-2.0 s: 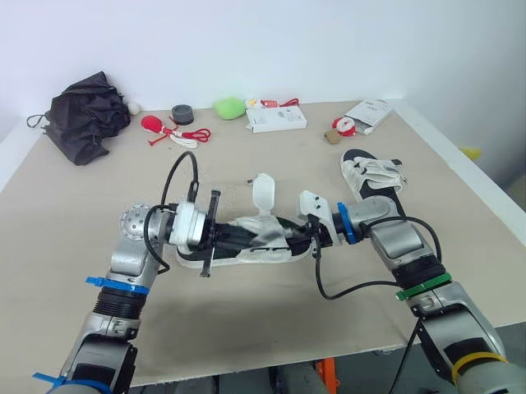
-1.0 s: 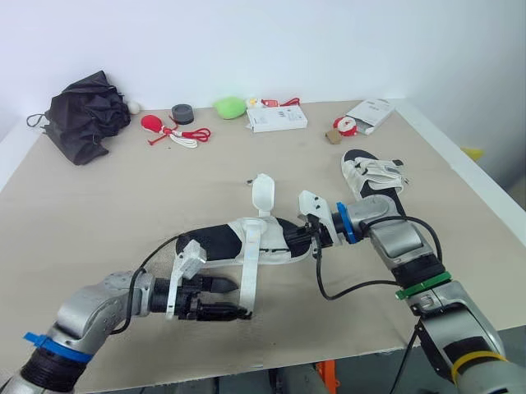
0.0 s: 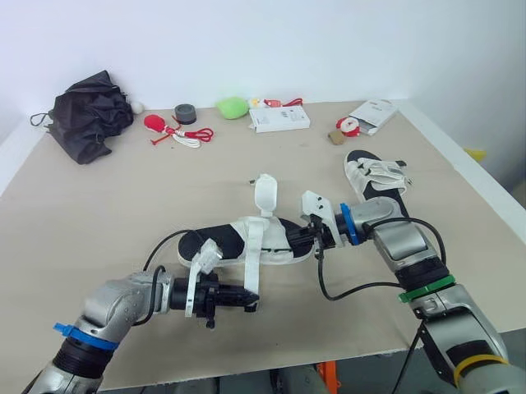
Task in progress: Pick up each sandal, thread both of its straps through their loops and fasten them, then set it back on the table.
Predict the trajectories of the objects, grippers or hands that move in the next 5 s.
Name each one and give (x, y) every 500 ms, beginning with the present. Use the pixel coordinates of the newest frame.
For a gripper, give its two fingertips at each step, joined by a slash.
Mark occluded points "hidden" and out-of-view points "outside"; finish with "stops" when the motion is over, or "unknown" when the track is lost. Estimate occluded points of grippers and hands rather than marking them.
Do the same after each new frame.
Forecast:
left gripper: (257, 295)/(260, 299) (259, 274)/(262, 275) (262, 253)/(264, 251) (262, 239)/(265, 236) (260, 239)/(262, 236) (259, 245)/(261, 243) (262, 253)/(265, 254) (265, 245)/(275, 265) (269, 232)/(280, 236) (266, 231)/(270, 229) (267, 247)/(271, 248)

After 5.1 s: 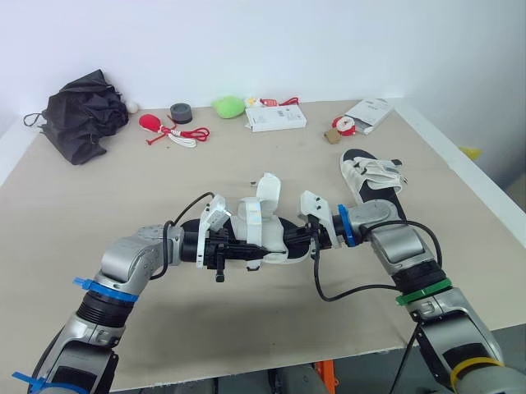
left gripper: (268, 250)/(271, 252) (268, 250)/(275, 255) (233, 238)/(232, 228) (231, 264)/(231, 283) (247, 267)/(251, 292) (250, 280)/(254, 298) (244, 306)/(245, 312) (252, 275)/(254, 276) (265, 229)/(267, 227) (267, 208)/(271, 199) (264, 203)/(269, 187)

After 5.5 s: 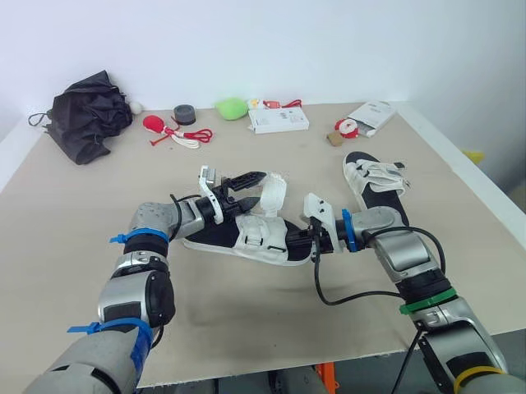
white and black sandal: (247, 236) (246, 236) (245, 237) (243, 237) (243, 237) (242, 237) (238, 259) (236, 259) (237, 253) (239, 245) (239, 245)
left gripper: (261, 199)/(267, 174) (265, 193)/(271, 168) (270, 186)/(276, 162) (278, 170)/(286, 161) (281, 166)/(284, 162) (271, 185)/(289, 181) (279, 246)/(272, 266) (263, 266)/(253, 300) (246, 292)/(241, 323) (247, 280)/(248, 303) (256, 290)/(258, 302)

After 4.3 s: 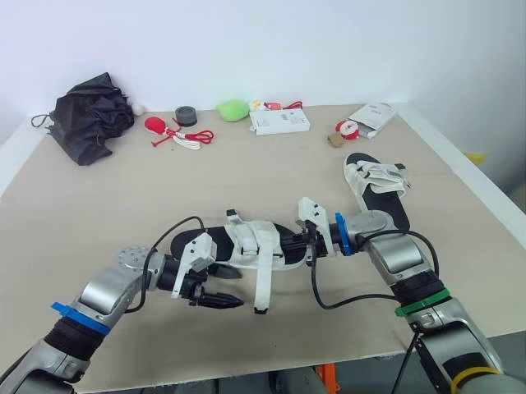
left gripper: (243, 276)/(244, 303) (253, 286)/(254, 303) (262, 297)/(264, 302) (272, 259)/(275, 260) (282, 225)/(285, 223) (282, 238)/(285, 238) (280, 244)/(282, 244) (277, 249)/(279, 250) (278, 255)/(281, 257) (282, 250)/(289, 254) (283, 236)/(293, 235)

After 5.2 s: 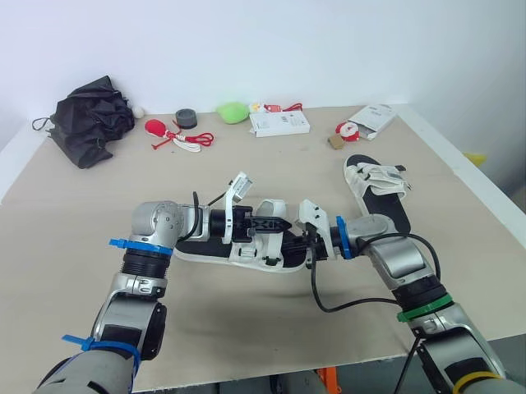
left gripper: (282, 228)/(293, 225) (284, 250)/(288, 253) (284, 243)/(291, 245) (283, 252)/(286, 257) (277, 244)/(283, 263) (242, 242)/(241, 268) (242, 263)/(247, 288) (253, 263)/(262, 286) (262, 264)/(268, 277) (267, 267)/(270, 271) (266, 264)/(268, 266)

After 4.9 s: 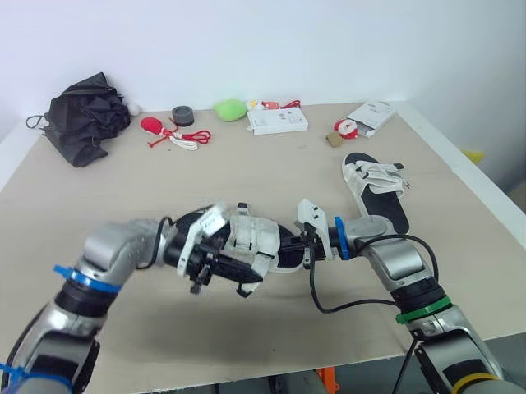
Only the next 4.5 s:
white and black sandal: (242, 240) (244, 233) (247, 234) (248, 234) (249, 233) (254, 233) (255, 233) (222, 222) (182, 208) (141, 193)
left gripper: (261, 277)/(263, 280) (283, 213)/(286, 211) (281, 209)/(287, 205) (269, 189)/(274, 177) (245, 156)/(249, 136) (221, 189)/(227, 199) (225, 220)/(235, 245) (206, 213)/(216, 233) (179, 197)/(187, 209) (153, 182)/(159, 185)
right gripper: (275, 243)/(275, 249) (279, 239)/(279, 245) (280, 240)/(281, 246) (280, 240)/(281, 246) (283, 240)/(284, 246) (299, 235)/(301, 239) (304, 239)/(306, 242) (294, 232)/(295, 236) (280, 223)/(281, 227) (267, 214)/(267, 218)

